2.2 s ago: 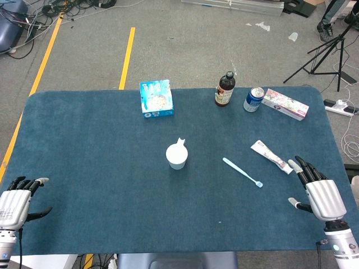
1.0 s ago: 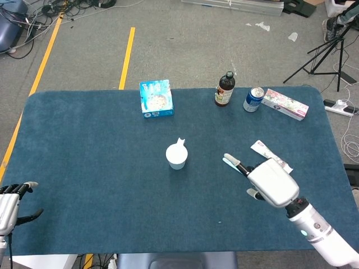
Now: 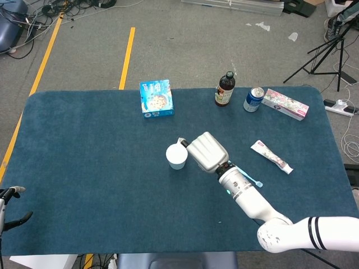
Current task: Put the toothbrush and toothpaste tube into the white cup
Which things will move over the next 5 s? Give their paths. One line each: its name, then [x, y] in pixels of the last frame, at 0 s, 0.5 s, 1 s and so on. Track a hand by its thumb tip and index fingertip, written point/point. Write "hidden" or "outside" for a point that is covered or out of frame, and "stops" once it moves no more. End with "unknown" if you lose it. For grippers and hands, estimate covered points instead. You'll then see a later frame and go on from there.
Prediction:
white cup: [177, 155] [177, 155] [177, 155] [177, 155] [177, 155] [177, 155] [176, 155] [181, 153] [191, 155] [202, 160] [216, 175]
left robot hand: [32, 212]/[25, 189] [34, 213]/[27, 191] [32, 214]/[22, 200] [28, 215]/[15, 212] [26, 216]/[9, 217] [23, 216]/[4, 219] [22, 216]/[3, 219] [22, 216]/[3, 219] stops
right robot hand: [200, 166]/[179, 140] [197, 165]/[179, 144] [193, 165]/[179, 148] [189, 164]/[178, 151] [187, 161]/[177, 151] [185, 160]/[178, 152] [183, 160]/[178, 155] [186, 158]/[181, 153] [194, 162]/[189, 157] [204, 169]/[200, 164] [218, 185]/[214, 179]

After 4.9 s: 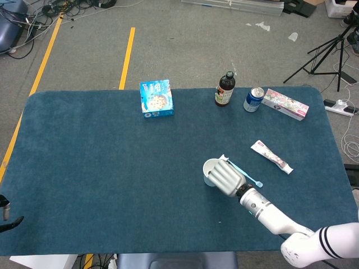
white cup: [214, 171] [221, 184] [225, 189] stops
right robot hand: [216, 181]/[212, 176] [223, 194]/[220, 189] [227, 199]/[224, 194] [228, 201]/[220, 193] [237, 204]/[219, 187] [254, 190]/[236, 169] [257, 183]/[242, 163] [256, 183]/[244, 166] [252, 184]/[241, 171] [251, 183]/[242, 173] [252, 178]/[244, 170]

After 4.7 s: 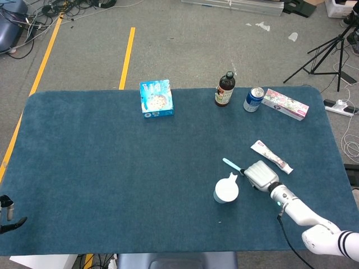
light blue toothbrush: [243, 171] [245, 167] [247, 164] [247, 165] [247, 165] [247, 165] [247, 165] [247, 164] [248, 164] [249, 162] [251, 161]
right robot hand: [251, 182]/[242, 174] [254, 175]/[246, 166] [255, 169]/[247, 159] [249, 170]/[241, 156] [239, 168]/[234, 157] [236, 168]/[232, 158] [236, 168]/[232, 159] [235, 167]/[232, 161] [236, 166]/[234, 161] [237, 164]/[236, 160] [239, 163]/[238, 158]

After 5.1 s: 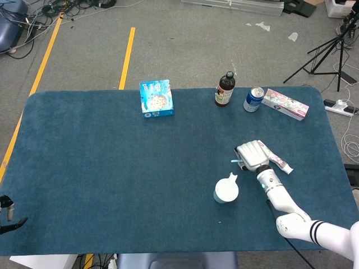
light blue toothbrush: [251, 160] [250, 157] [248, 155] [244, 162] [237, 183] [228, 192] [225, 191] [223, 192] [223, 195] stops
right robot hand: [239, 163]/[238, 158] [238, 160]/[238, 156] [236, 159]/[236, 155] [232, 169]/[232, 163] [228, 191]/[227, 185] [218, 201]/[217, 195] [217, 198]/[216, 192] [220, 199]/[214, 188] [228, 196]/[217, 178] [254, 177]/[246, 155] [278, 174]/[276, 144]

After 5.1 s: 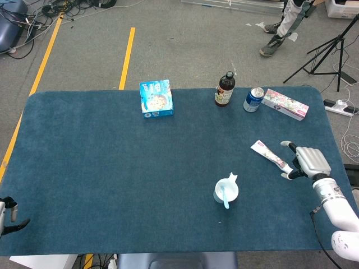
toothpaste tube: [271, 157] [271, 157] [271, 157] [270, 156] [264, 162] [257, 168] stops
right robot hand: [282, 175]/[282, 143] [277, 175]/[280, 145] [271, 171]/[277, 146] [263, 176]/[268, 149] [257, 184]/[260, 155] [253, 190]/[254, 161] [264, 189]/[265, 157] [279, 201]/[268, 169] [286, 192]/[269, 174] [279, 201]/[260, 183] [278, 196]/[263, 177]

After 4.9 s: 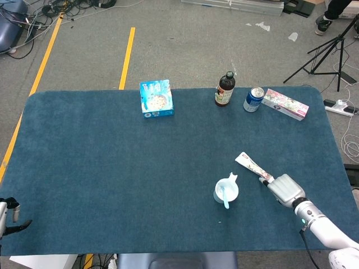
toothpaste tube: [256, 169] [263, 163] [262, 159] [262, 158] [264, 158] stops
right robot hand: [277, 198]/[260, 179] [285, 187]/[275, 171] [285, 183]/[274, 168] [282, 189]/[268, 171] [286, 185]/[274, 168] [291, 177]/[283, 162] [290, 179]/[280, 164] [292, 176]/[283, 148] [289, 170]/[282, 144] [283, 167]/[279, 146] [278, 164]/[275, 150]

